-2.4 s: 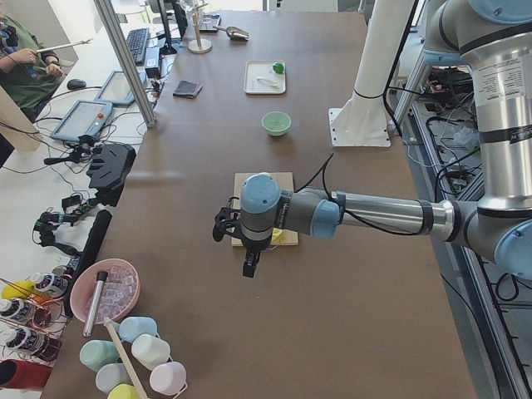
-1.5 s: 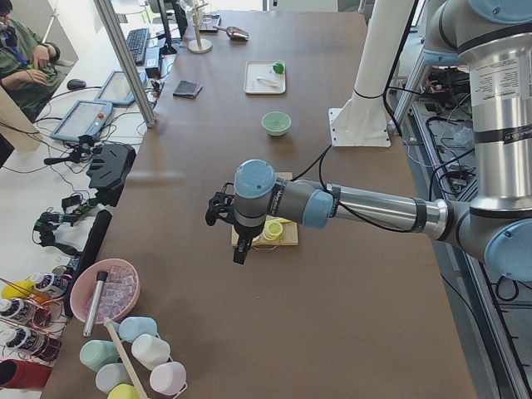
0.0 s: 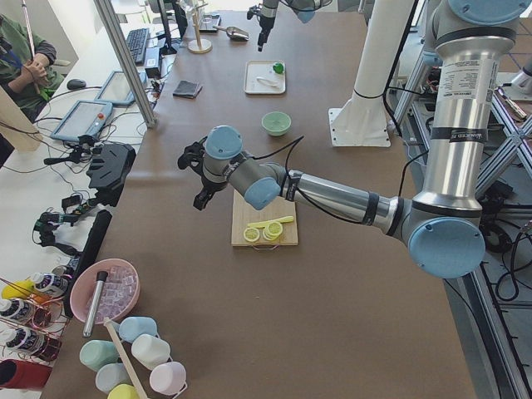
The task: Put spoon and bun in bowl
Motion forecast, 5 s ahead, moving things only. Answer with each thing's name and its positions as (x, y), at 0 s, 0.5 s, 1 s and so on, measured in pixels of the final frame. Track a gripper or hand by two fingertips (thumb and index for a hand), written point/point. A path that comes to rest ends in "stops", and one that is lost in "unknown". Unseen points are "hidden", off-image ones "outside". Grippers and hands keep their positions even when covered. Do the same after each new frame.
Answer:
white spoon: (269, 81) (269, 81) (269, 81) (269, 81) (269, 81) (268, 80) (266, 85) (266, 95) (265, 106) (271, 112) (274, 117)
hand on the right: (32, 61)/(35, 67) (32, 61)/(36, 68) (33, 62)/(36, 69) (34, 62)/(37, 69) (35, 63)/(38, 70) (38, 64)/(42, 70) (46, 66)/(50, 72) (56, 68)/(58, 73) (65, 70)/(67, 75) stops
robot's right gripper: (259, 53)/(264, 45) (262, 72)/(267, 65) (262, 80)/(266, 75) (262, 82)/(264, 78) (261, 82)/(264, 80) (261, 81)/(262, 80) (255, 82)/(256, 81) (251, 87)/(253, 86) (256, 104)/(258, 103) (263, 113)/(266, 112) (266, 113)/(268, 112)

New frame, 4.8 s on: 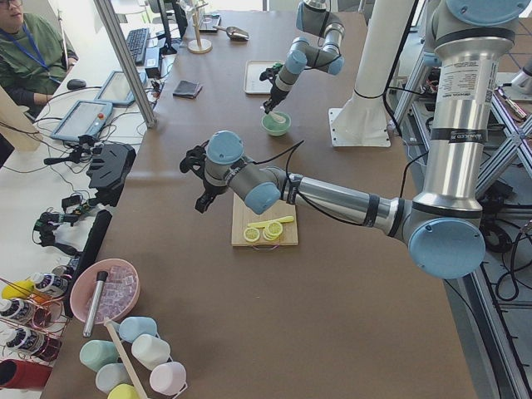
white bun: hidden hidden hidden hidden (263, 180) (263, 180) (264, 180) (265, 180) (266, 177) (269, 154) (272, 130)
robot's left gripper: (204, 209)/(221, 189) (204, 209)/(221, 189) (205, 208)/(220, 188) (219, 194)/(229, 172) (237, 180)/(245, 162) (254, 176)/(261, 160) (258, 182)/(266, 167) (258, 186)/(267, 171) (259, 184)/(266, 174) (258, 163)/(259, 160) (261, 130)/(262, 127)
robot's right gripper: (266, 114)/(268, 112) (264, 113)/(268, 110) (252, 99)/(262, 91) (239, 66)/(245, 57) (242, 44)/(243, 35) (250, 27)/(247, 19) (253, 23)/(250, 14) stops

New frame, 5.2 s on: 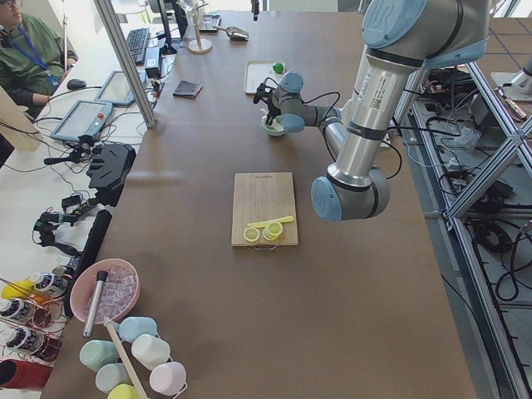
hand on the right: (66, 71)/(63, 77) (66, 70)/(65, 76) (65, 70)/(66, 75) (60, 67)/(64, 74) (55, 65)/(61, 73) (48, 62)/(55, 70) (43, 57)/(47, 65) (45, 57)/(51, 64) (47, 59)/(52, 67) (49, 66)/(51, 75) (51, 70)/(51, 81)
robot's left gripper: (267, 123)/(268, 121) (279, 116)/(281, 110) (271, 118)/(276, 106) (263, 121)/(269, 107) (243, 134)/(251, 119) (213, 159)/(225, 144) (209, 223)/(221, 202) (226, 254)/(233, 228) (231, 270)/(237, 244) (240, 285)/(245, 257) (239, 293)/(246, 264)
robot's right gripper: (254, 22)/(252, 14) (254, 21)/(252, 14) (254, 21)/(252, 13) (255, 21)/(253, 13) (262, 16)/(260, 8) (271, 12)/(270, 4) (275, 10)/(275, 2) stops

